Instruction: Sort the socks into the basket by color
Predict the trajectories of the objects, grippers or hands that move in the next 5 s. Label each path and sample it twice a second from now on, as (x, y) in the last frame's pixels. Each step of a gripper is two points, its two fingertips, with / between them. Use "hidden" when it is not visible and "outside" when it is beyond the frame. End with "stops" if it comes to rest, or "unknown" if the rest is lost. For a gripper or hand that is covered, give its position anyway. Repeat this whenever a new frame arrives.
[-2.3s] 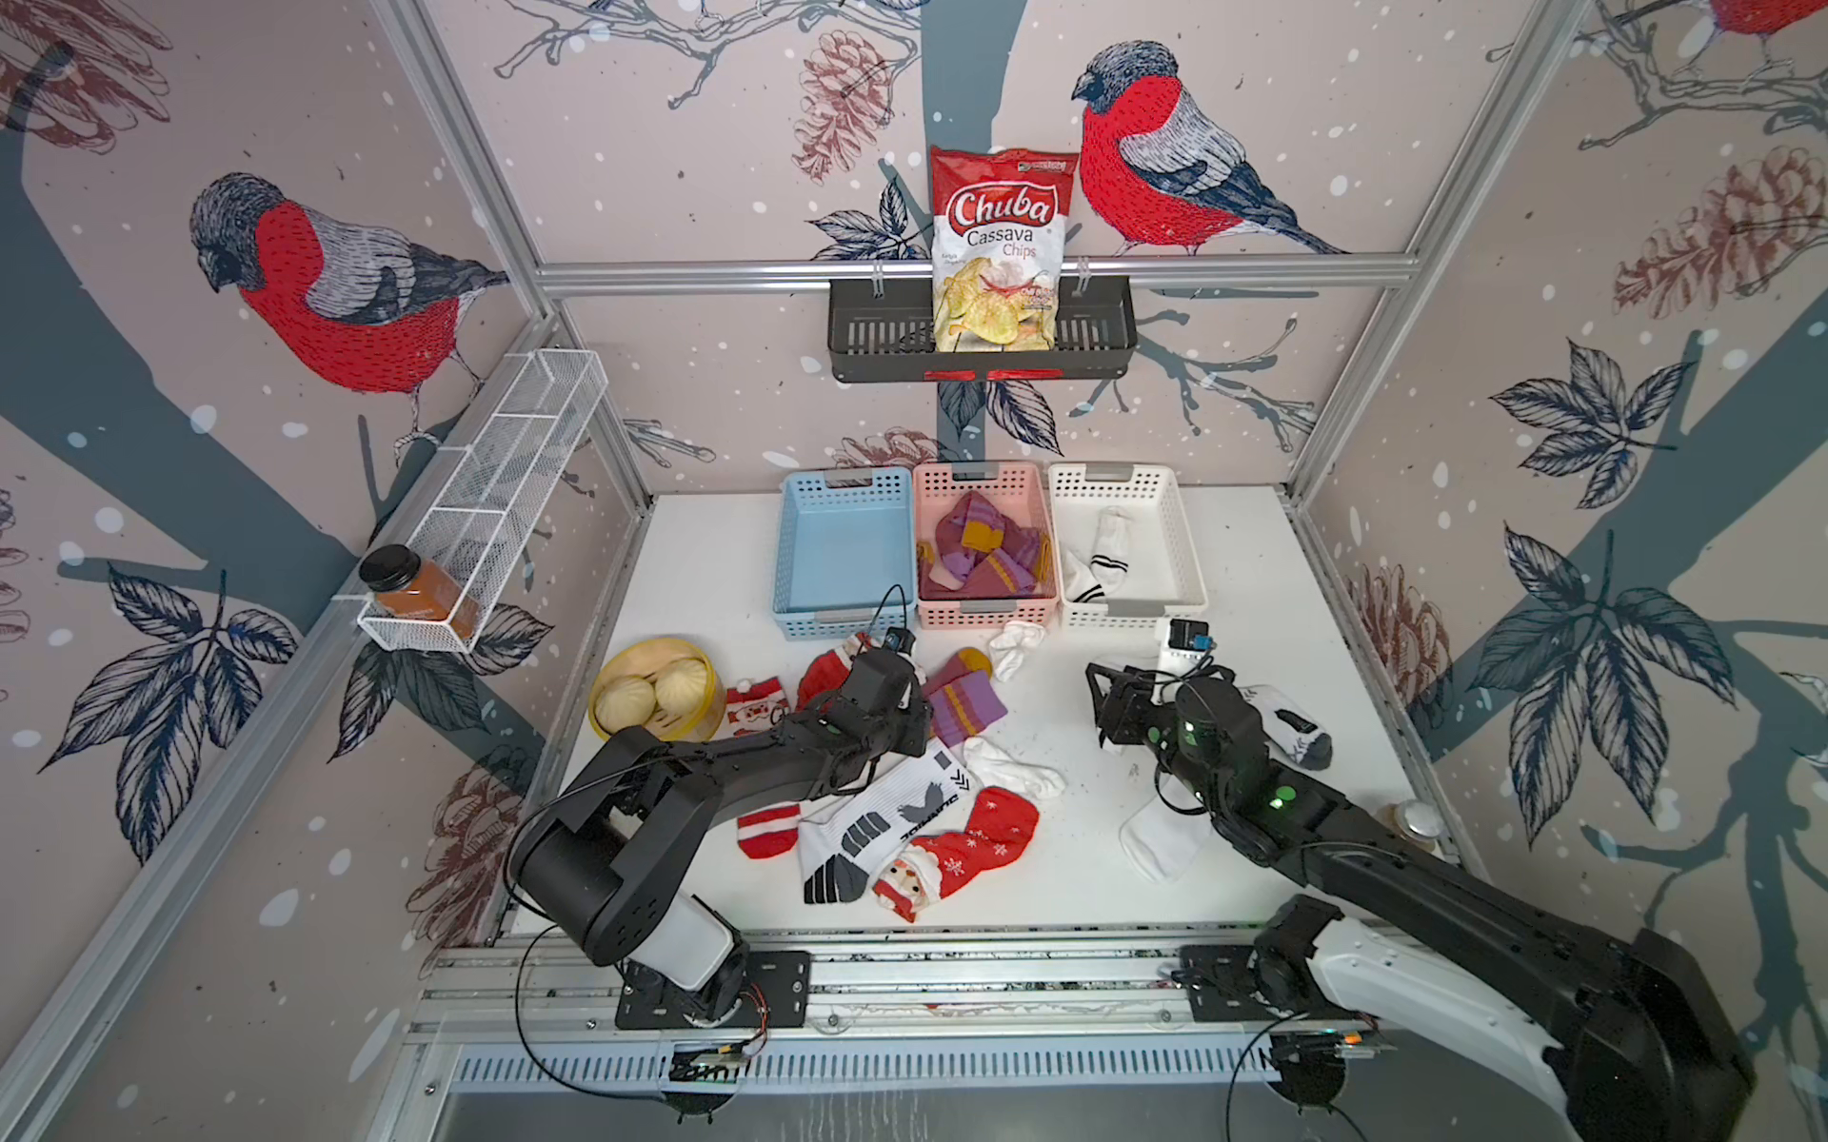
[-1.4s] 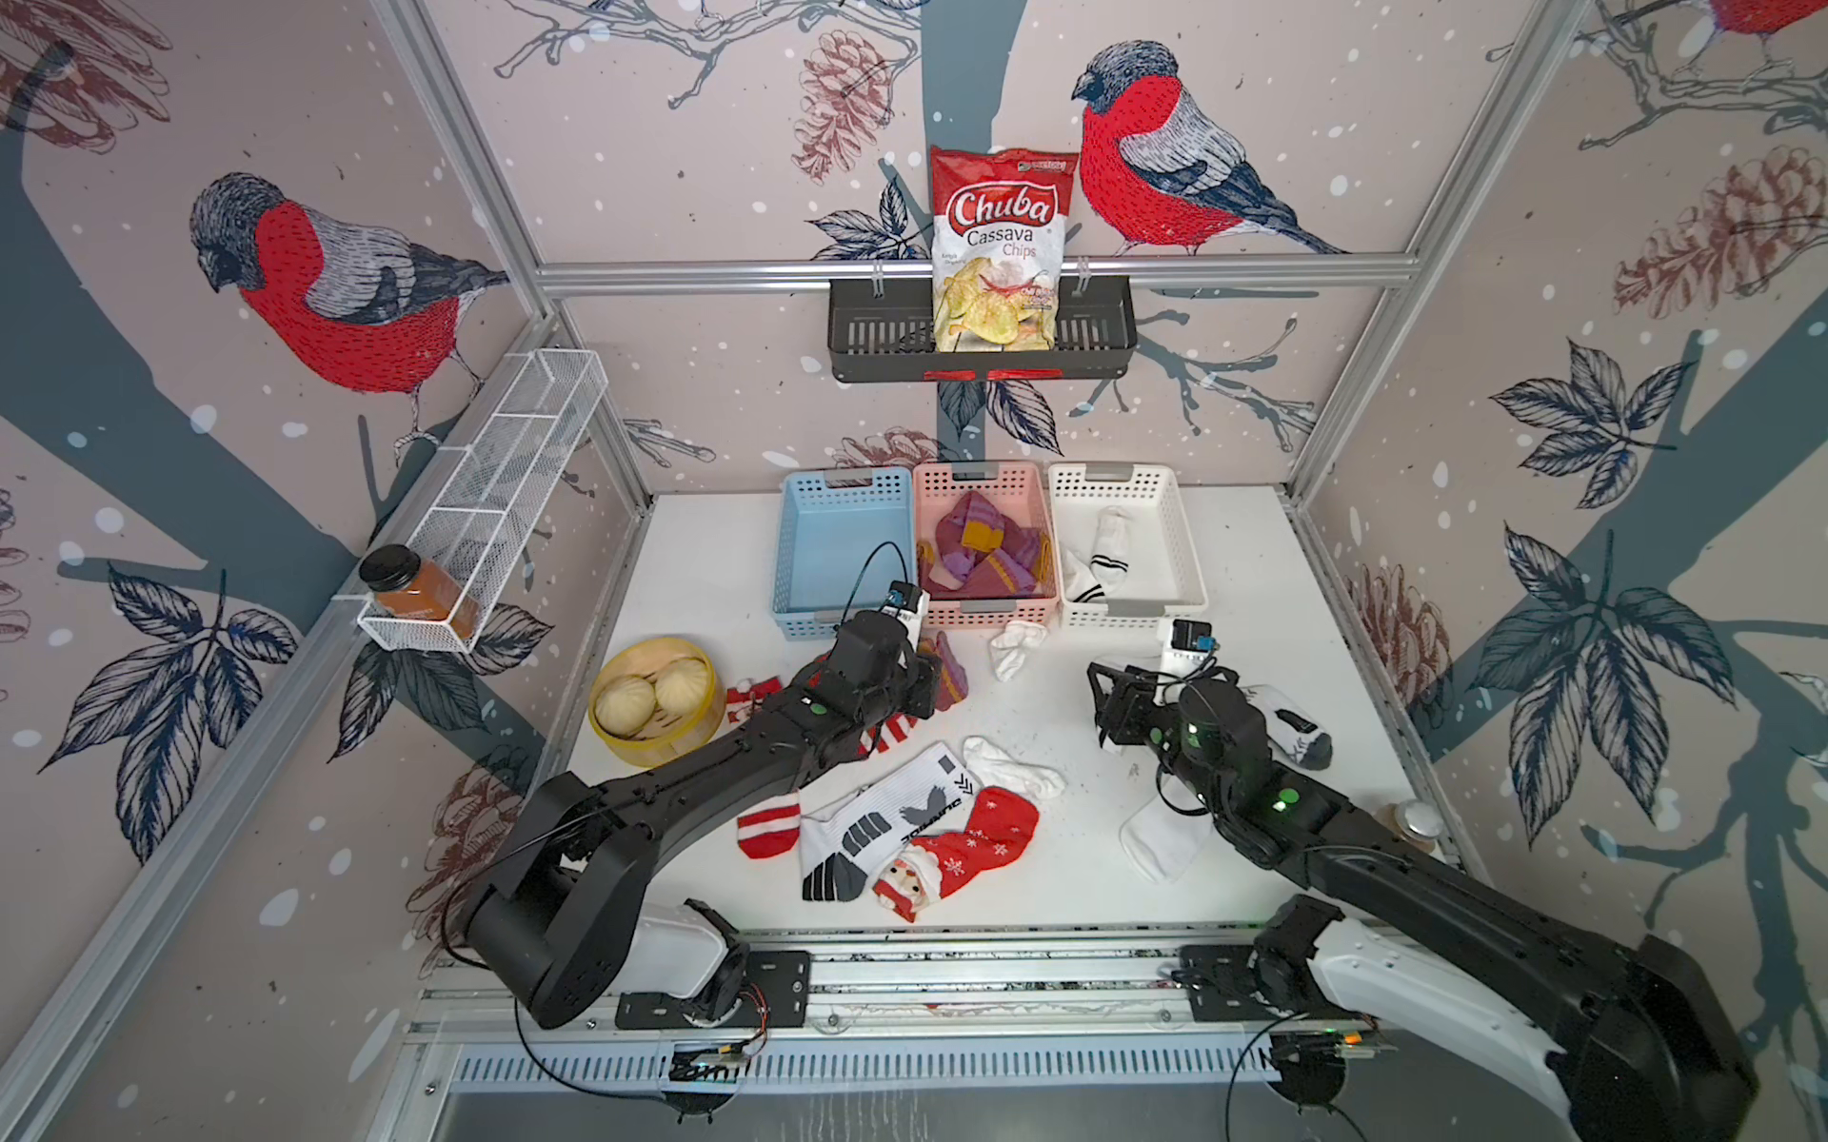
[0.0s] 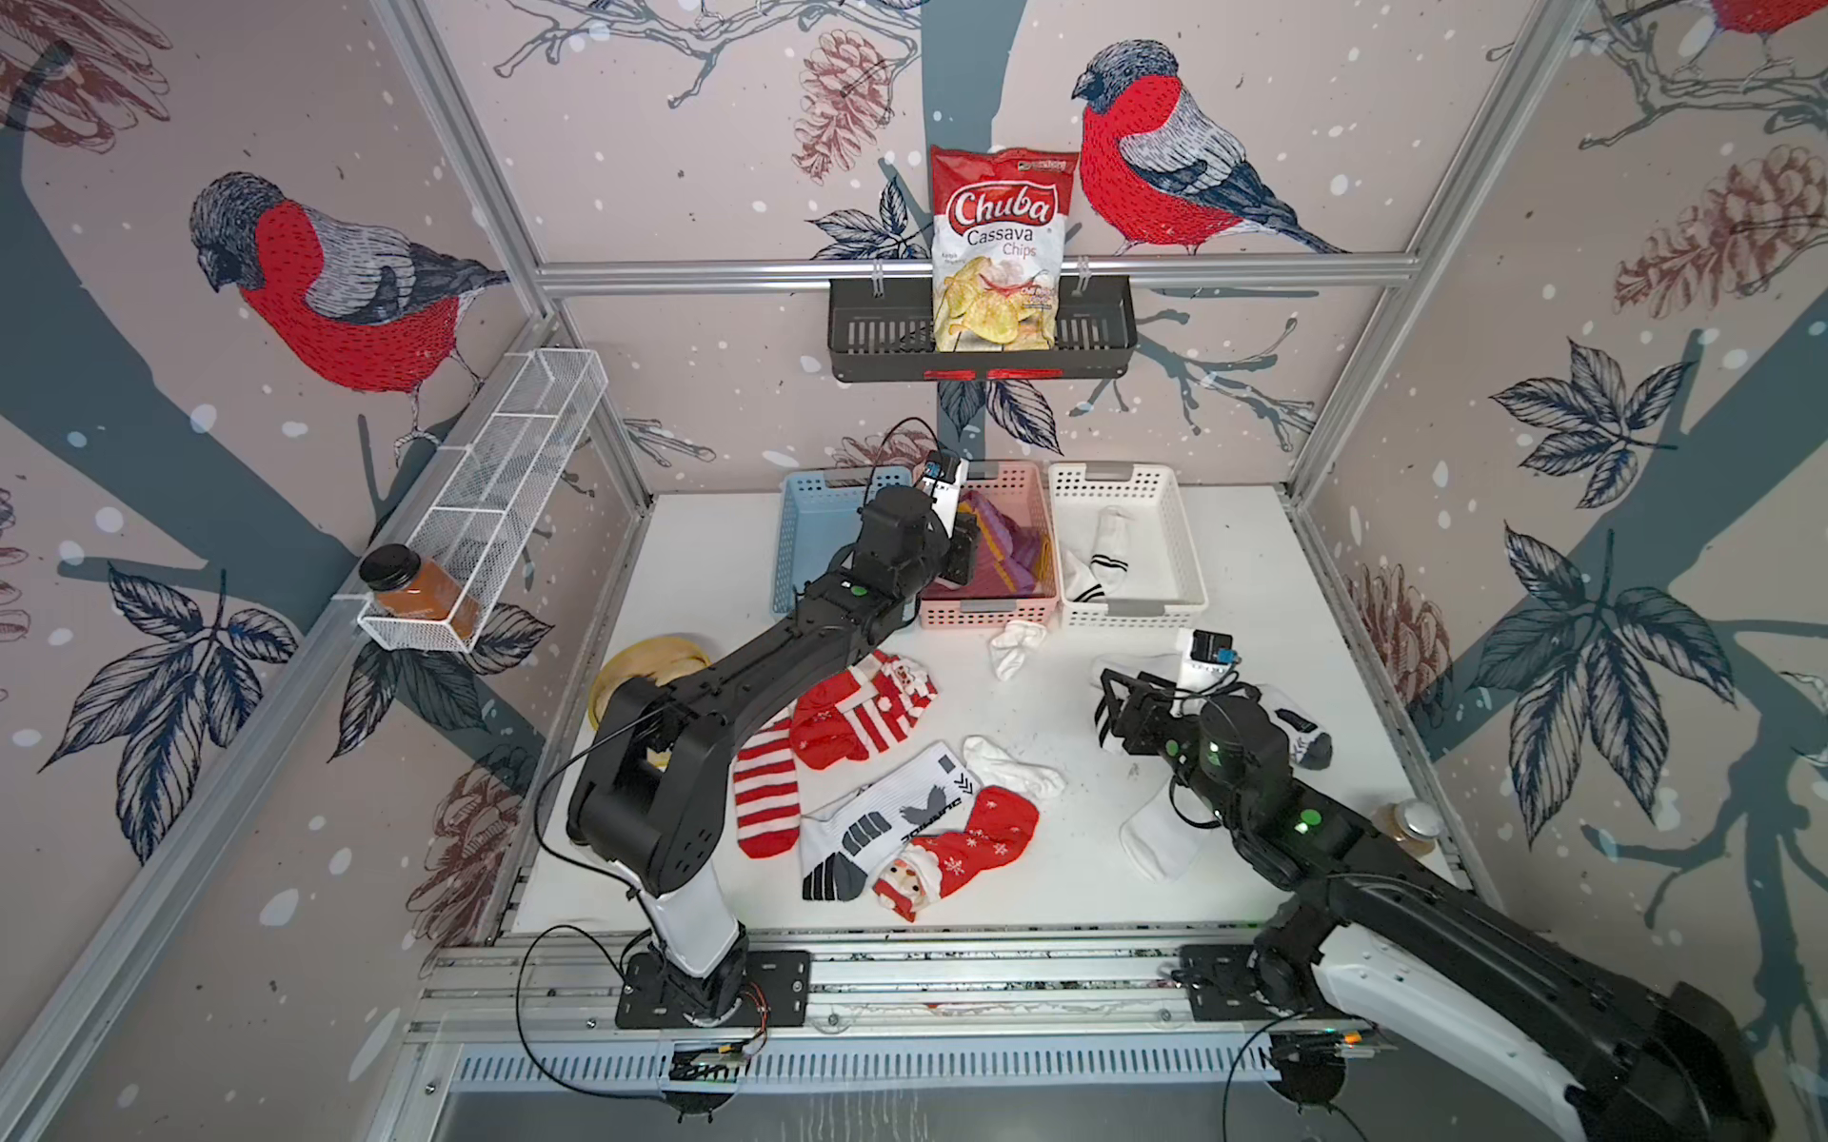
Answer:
small white sock: (1011, 648) (1011, 648) (1011, 648) (1011, 648) (1011, 648) (1011, 648) (1011, 648) (1011, 648) (1013, 647) (1040, 628) (1120, 569)
left gripper: (974, 540)/(968, 557) (985, 529)/(976, 558) (980, 537)/(967, 577) (967, 590)/(945, 641) (953, 664)/(919, 728) (931, 692)/(893, 763) stops
right gripper: (1105, 674)/(1100, 742) (1108, 674)/(1100, 742) (1106, 678)/(1100, 742) (1101, 677)/(1100, 742) (1089, 672)/(1096, 739) (1047, 662)/(1061, 715) (1003, 659)/(1014, 701) (1005, 657)/(1012, 692) (1014, 662)/(1017, 679) (1045, 634)/(1048, 651) (1120, 576)/(1120, 594)

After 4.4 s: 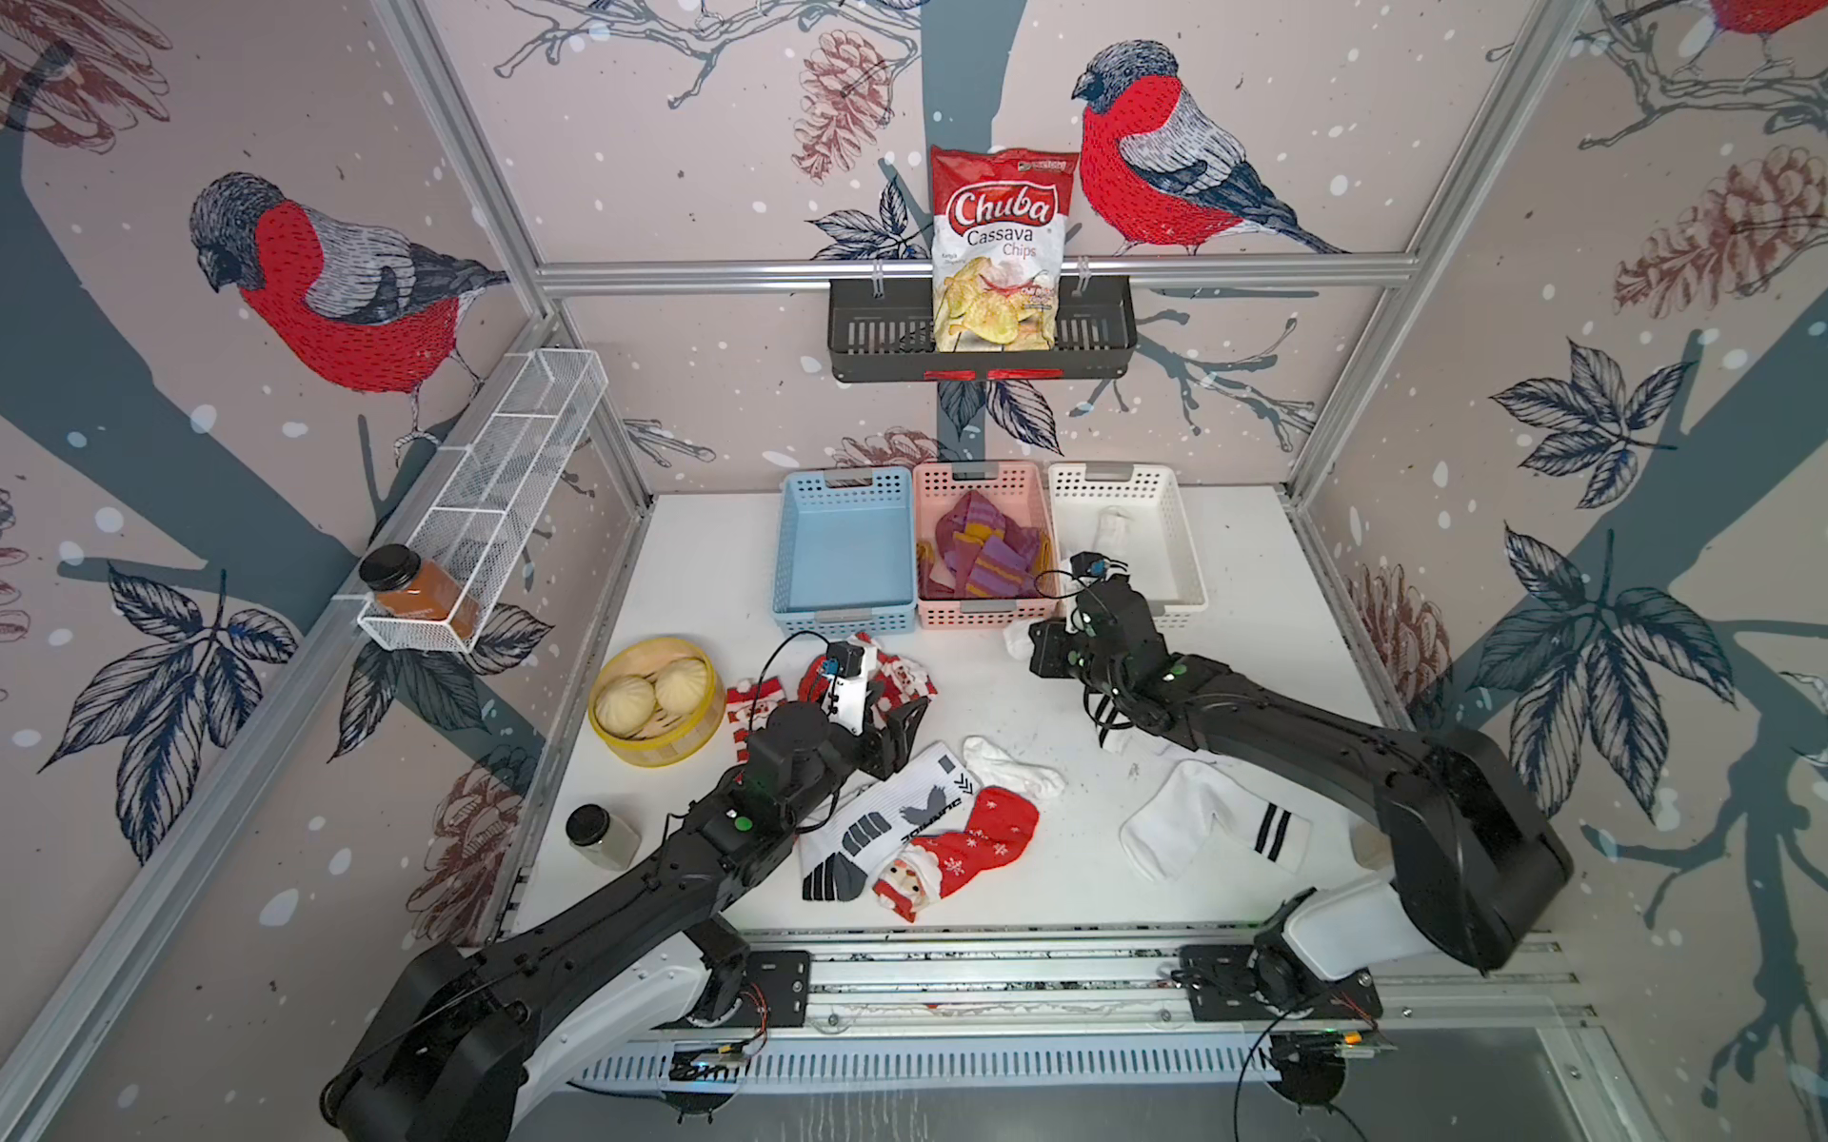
small white sock: (1028, 637) (1117, 571) (1140, 558) stops
plain white sock: (1011, 771) (1011, 771) (1011, 771) (1011, 771) (1011, 771) (1011, 771) (1011, 771) (1012, 766) (1027, 722) (1079, 613) (1142, 543)
right gripper: (1034, 642)/(1037, 660) (1117, 580)/(1117, 597) (1145, 552)/(1140, 580) (1148, 546)/(1144, 585) (1076, 602)/(1091, 648) (1031, 720)/(1051, 766) (1026, 774)/(1043, 815) (1041, 776)/(1047, 796) (1056, 730)/(1061, 749) (1108, 627)/(1110, 644) (1162, 538)/(1159, 556)

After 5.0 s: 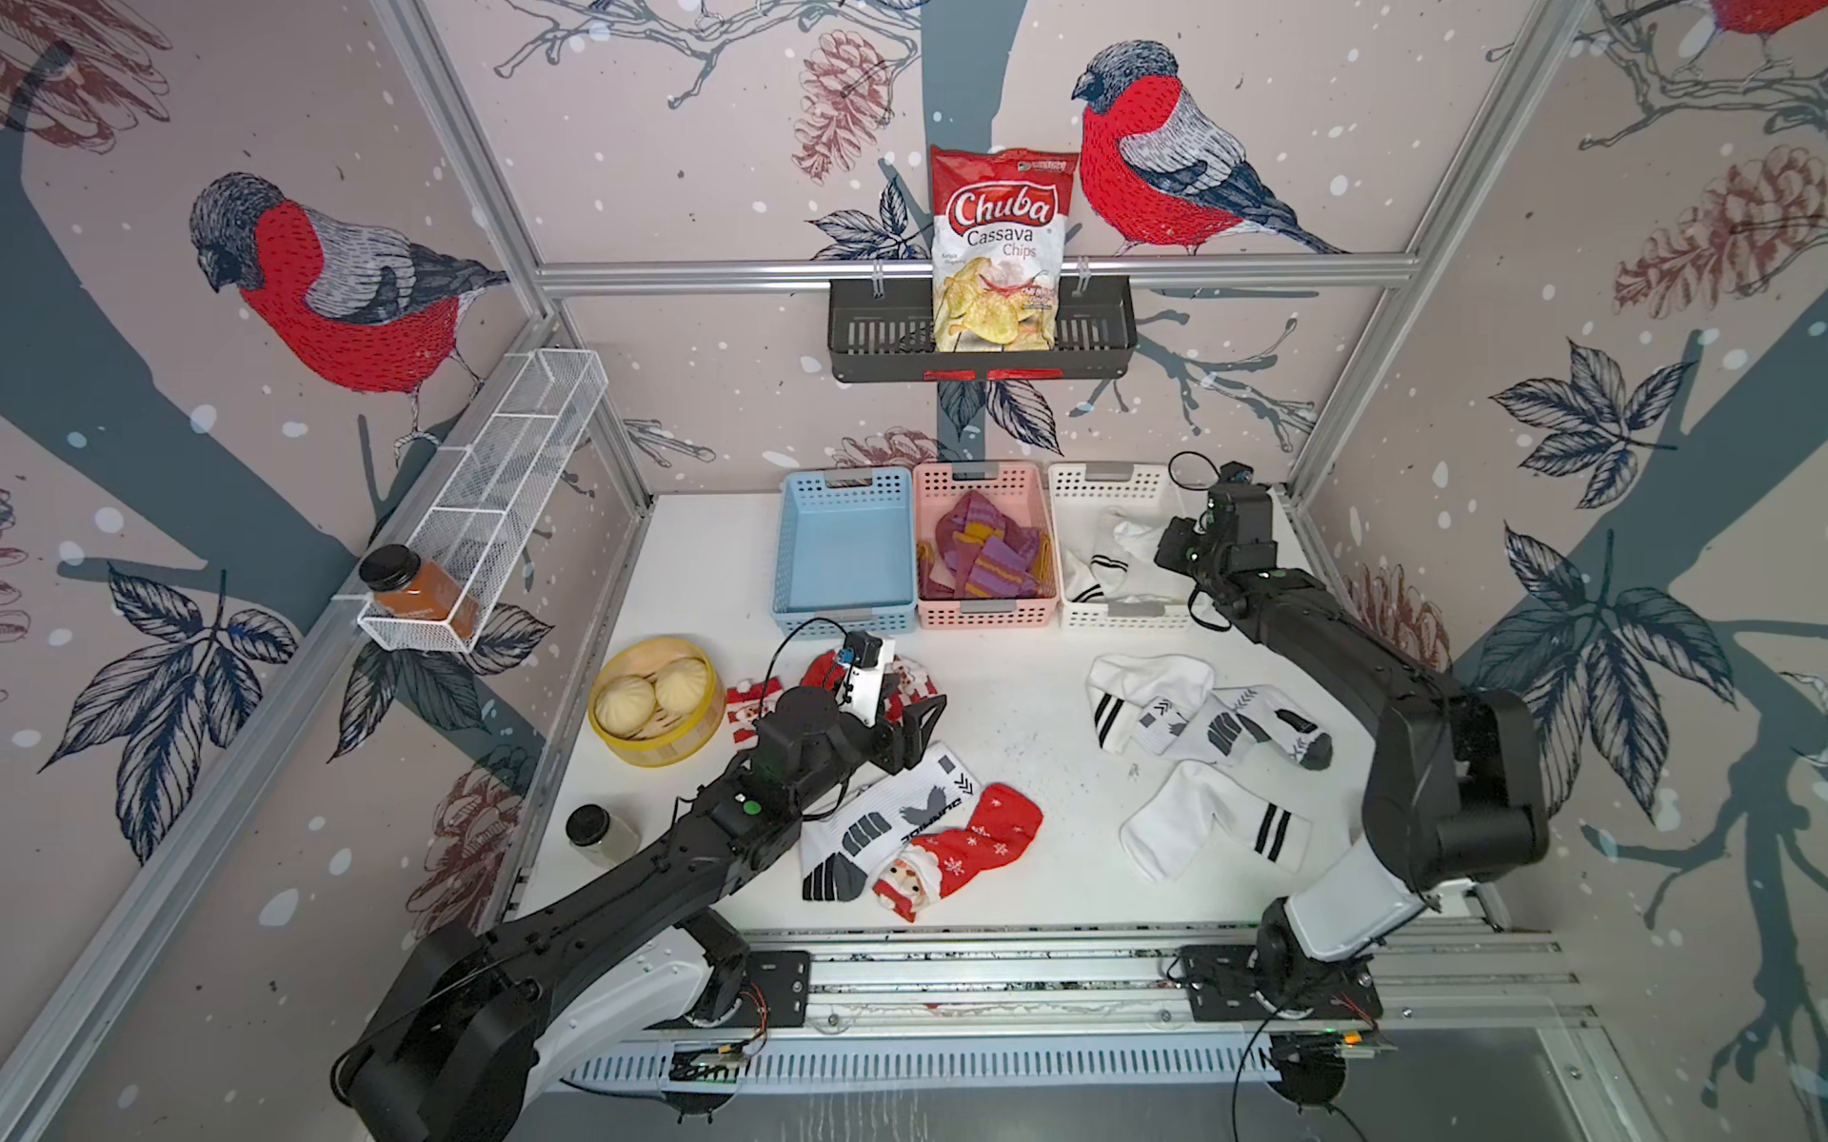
left gripper: (945, 697)/(900, 768) (936, 699)/(893, 773) (925, 713)/(884, 783) (910, 721)/(877, 786) (888, 714)/(872, 766) (862, 702)/(850, 753) (857, 688)/(845, 737) (917, 682)/(903, 725) (918, 684)/(906, 720) (919, 686)/(909, 715) (917, 683)/(909, 705)
right gripper: (1162, 540)/(1160, 557) (1155, 518)/(1148, 547) (1108, 555)/(1113, 596) (1070, 610)/(1082, 654) (1077, 640)/(1092, 689) (1080, 643)/(1094, 692) (1083, 645)/(1097, 697) (1088, 648)/(1100, 699) (1094, 649)/(1104, 702) stops

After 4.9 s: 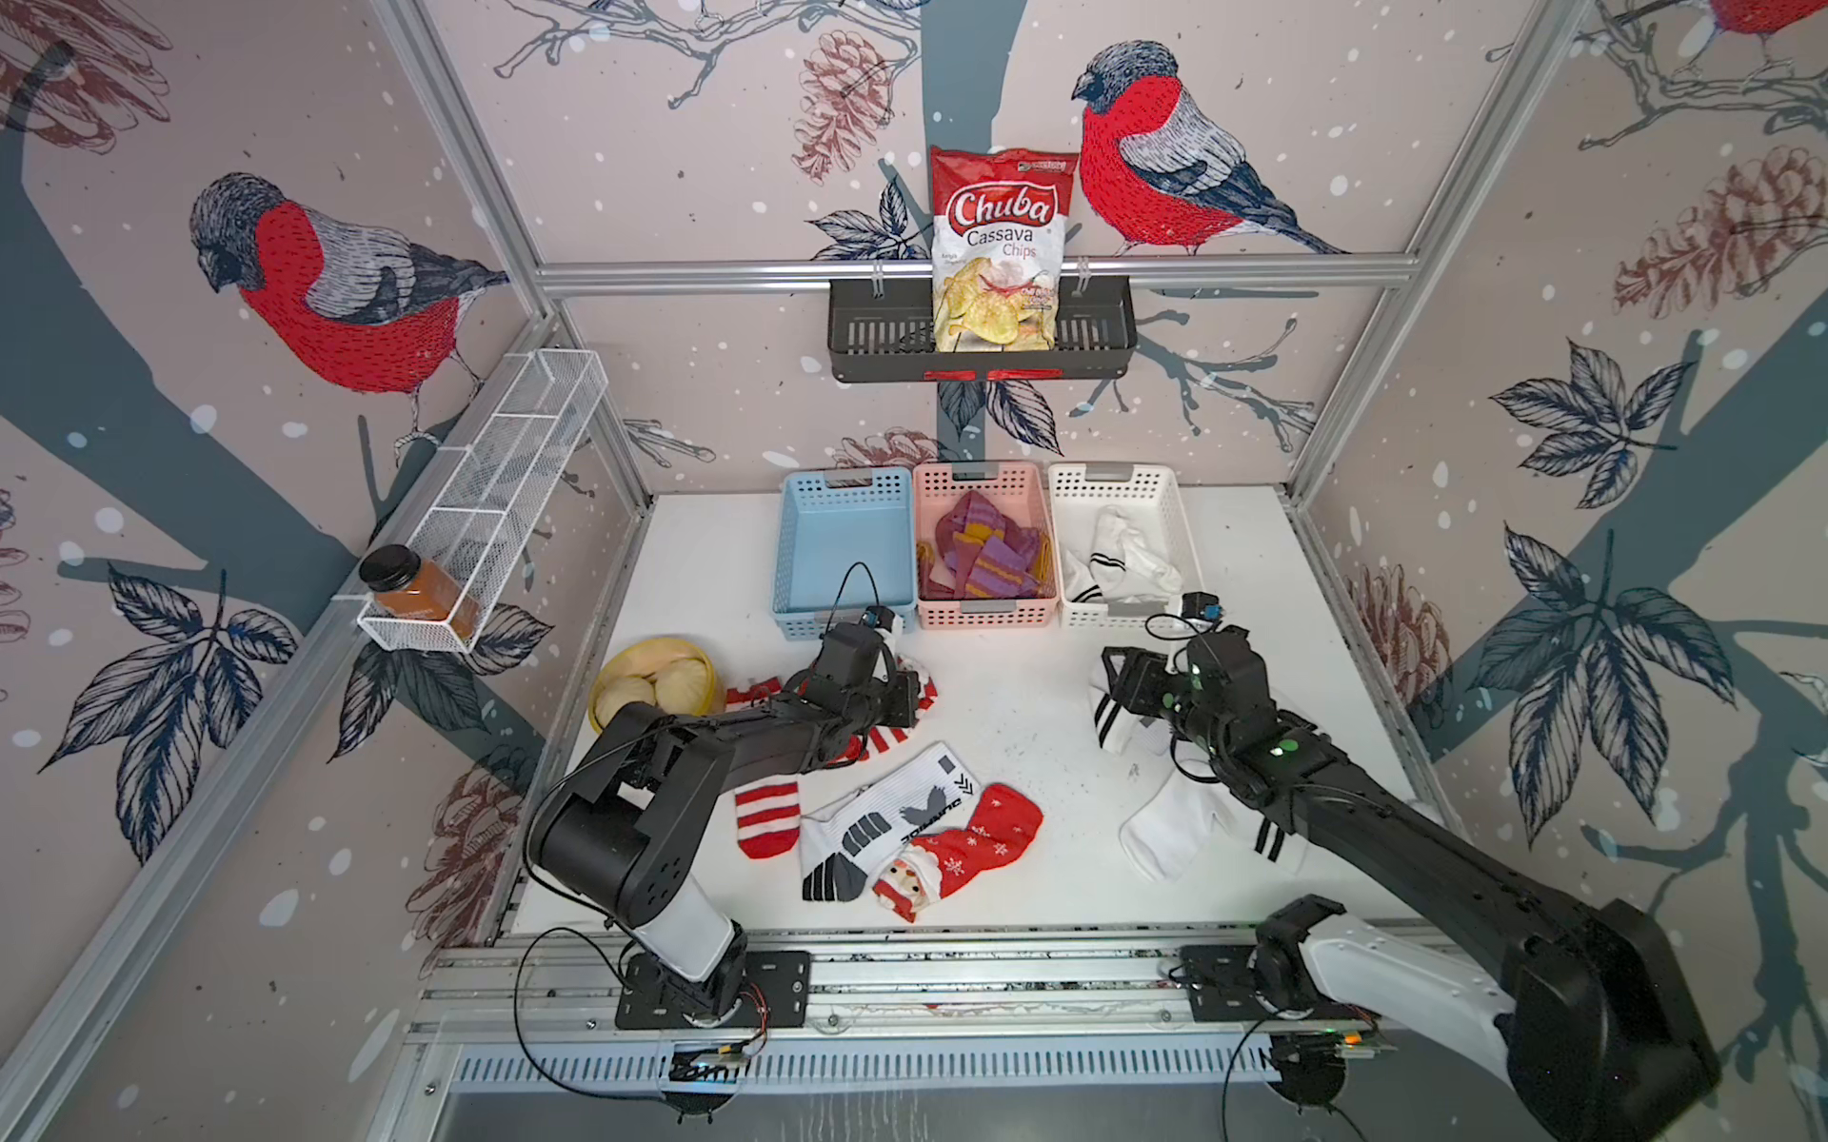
red and white striped sock: (880, 705) (887, 669) (885, 621) (863, 560) (860, 542) stops
left gripper: (920, 688)/(911, 711) (907, 661)/(900, 682) (894, 615)/(888, 635) (865, 542)/(863, 562) (871, 514)/(868, 534) (873, 507)/(868, 539) (865, 529)/(859, 572) (845, 607)/(838, 661) (828, 693)/(821, 748) (809, 753)/(802, 802) (803, 774)/(795, 817)
right gripper: (1105, 651)/(1111, 705) (1107, 655)/(1111, 709) (1108, 659)/(1111, 711) (1111, 660)/(1117, 714) (1114, 662)/(1123, 717) (1114, 664)/(1121, 717) (1097, 669)/(1108, 720) (1031, 684)/(1057, 734) (971, 701)/(1005, 747) stops

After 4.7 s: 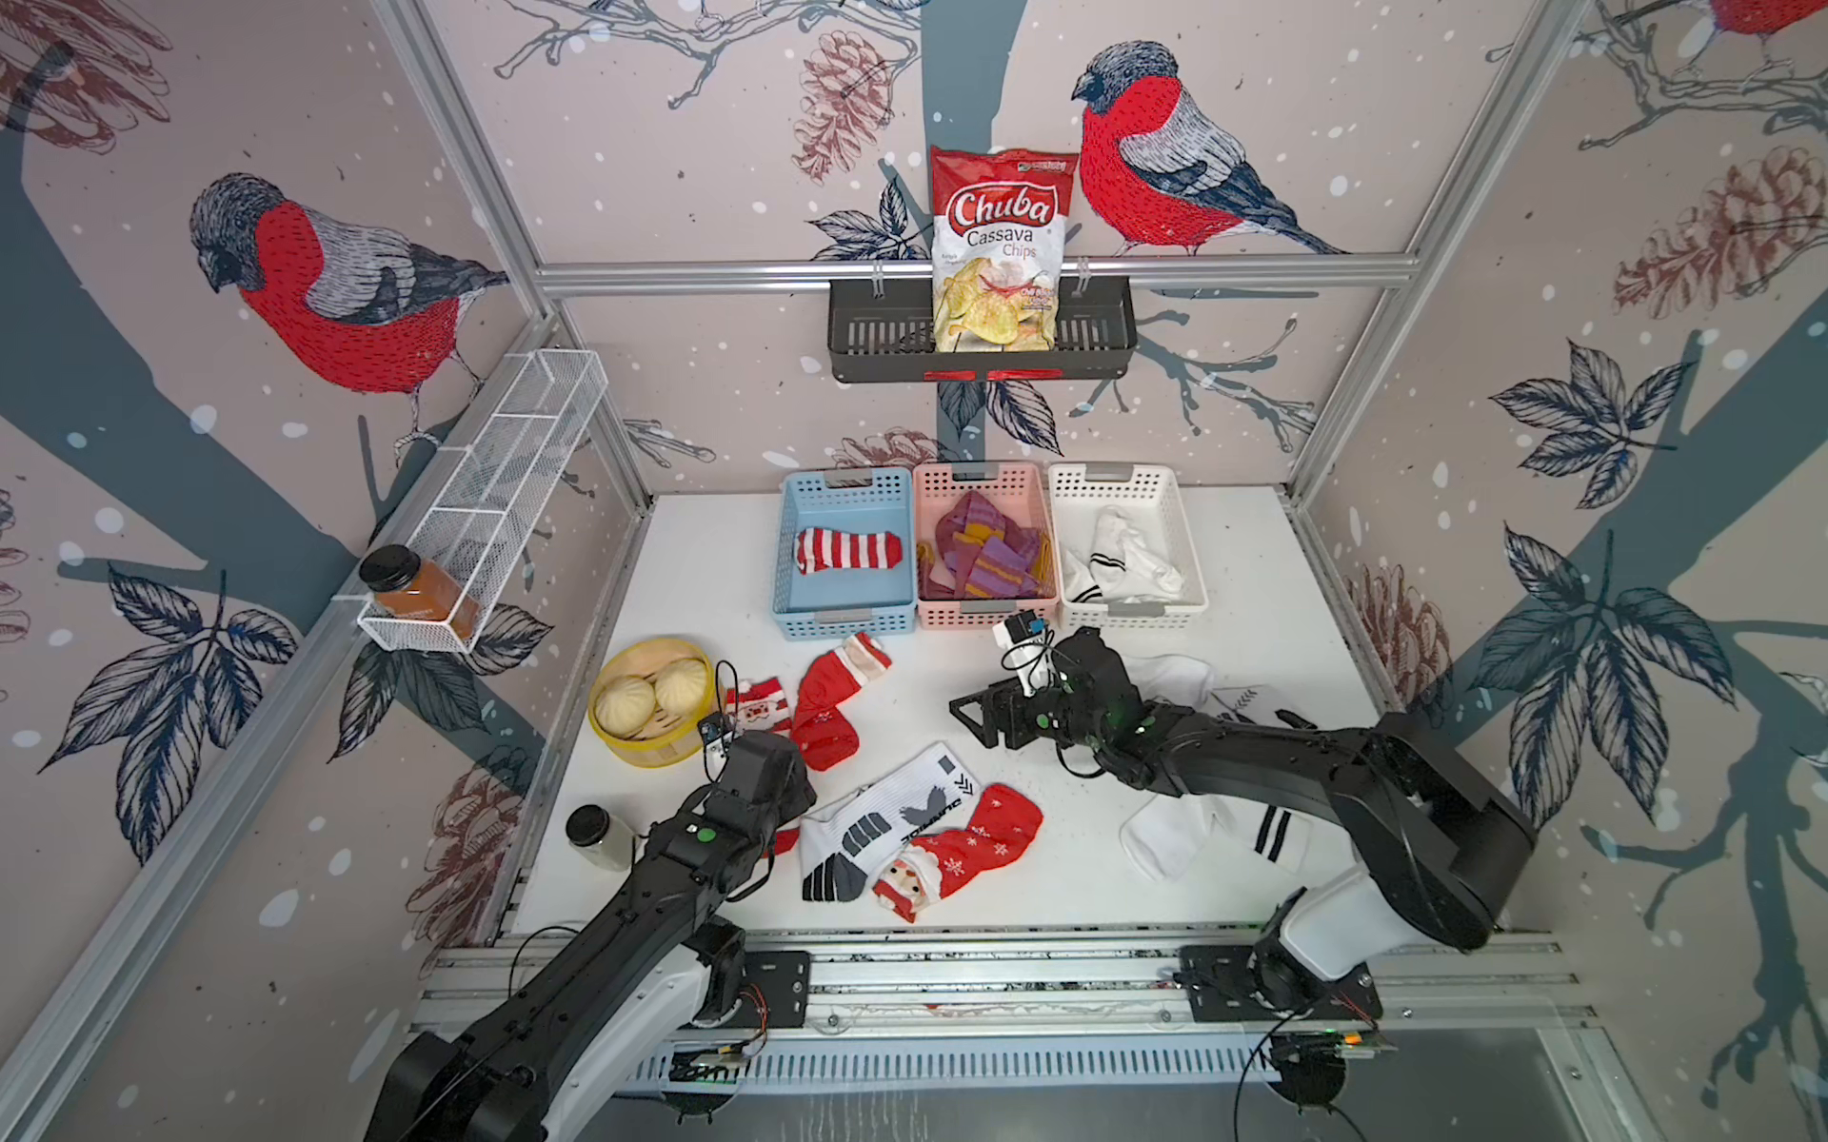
red and white striped sock: (763, 768) (765, 766) (766, 764) (768, 762) (771, 755) (780, 719) (808, 631) (832, 533) (844, 486) (851, 480) (857, 537)
left gripper: (803, 771)/(794, 819) (803, 776)/(795, 815) (803, 780)/(796, 810) (803, 785)/(797, 805) (803, 757)/(797, 777) (809, 714)/(804, 734) (834, 630)/(828, 650) (858, 520)/(855, 540) (870, 465)/(867, 485) (877, 457)/(874, 477) (874, 520)/(868, 540)
right gripper: (951, 702)/(988, 745) (960, 701)/(998, 745) (968, 700)/(1007, 745) (977, 699)/(1017, 745) (982, 697)/(1019, 745) (987, 697)/(1024, 745) (997, 692)/(1032, 743) (1016, 693)/(1048, 749) (1038, 698)/(1072, 758) stops

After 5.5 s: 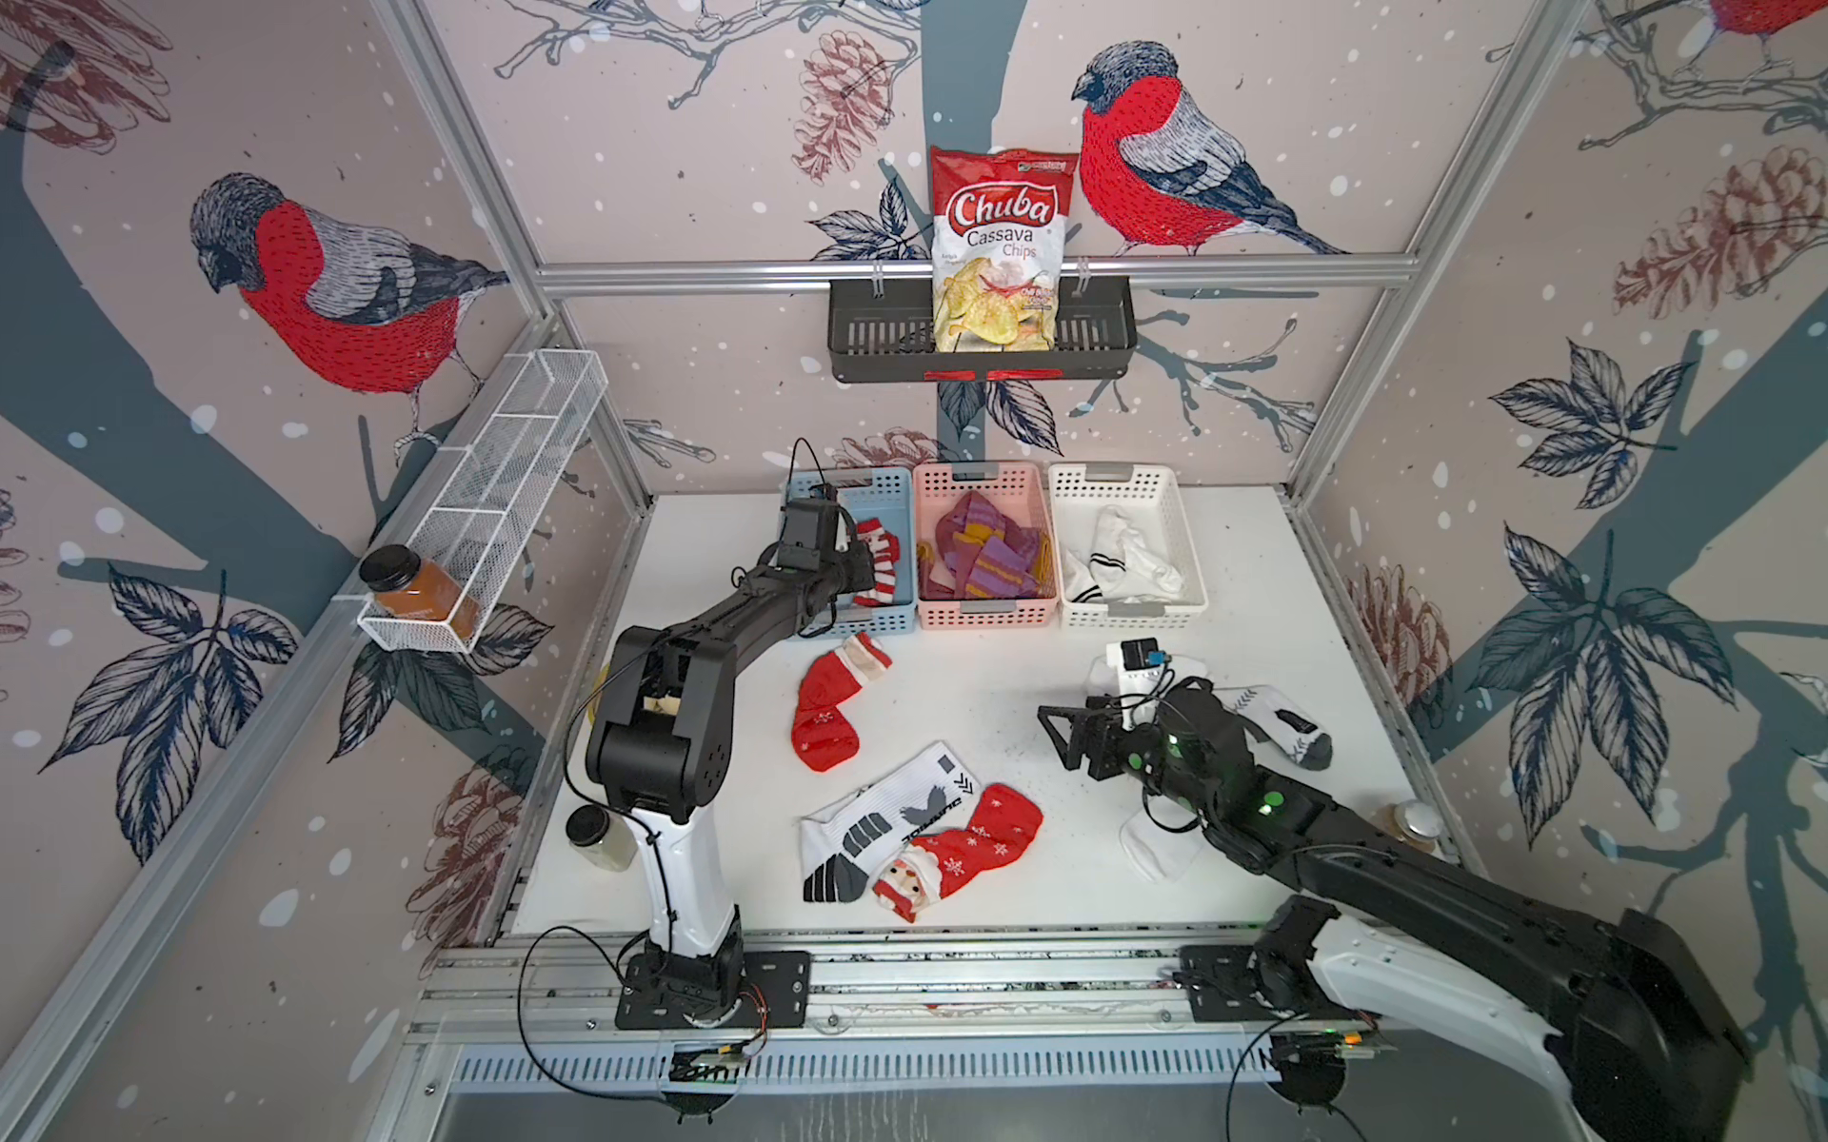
red Santa sock: (963, 851) (963, 851) (963, 851) (963, 851) (963, 851) (963, 851) (958, 852) (966, 839) (990, 813) stops
left gripper: (871, 548)/(865, 588) (867, 574)/(860, 624) (866, 616)/(856, 675) (863, 652)/(850, 719) (860, 664)/(844, 735) (860, 669)/(843, 738) (860, 671)/(843, 739) (862, 672)/(843, 740) (865, 674)/(845, 742) stops
right gripper: (1037, 708)/(1071, 768) (1033, 708)/(1065, 766) (1016, 722)/(1048, 776) (991, 746)/(1024, 793) (981, 778)/(1011, 822) (974, 819)/(1005, 862) (973, 838)/(996, 872) (990, 813)/(1005, 840) (1021, 768)/(1032, 799) (999, 778)/(1021, 826) (989, 801)/(1009, 844)

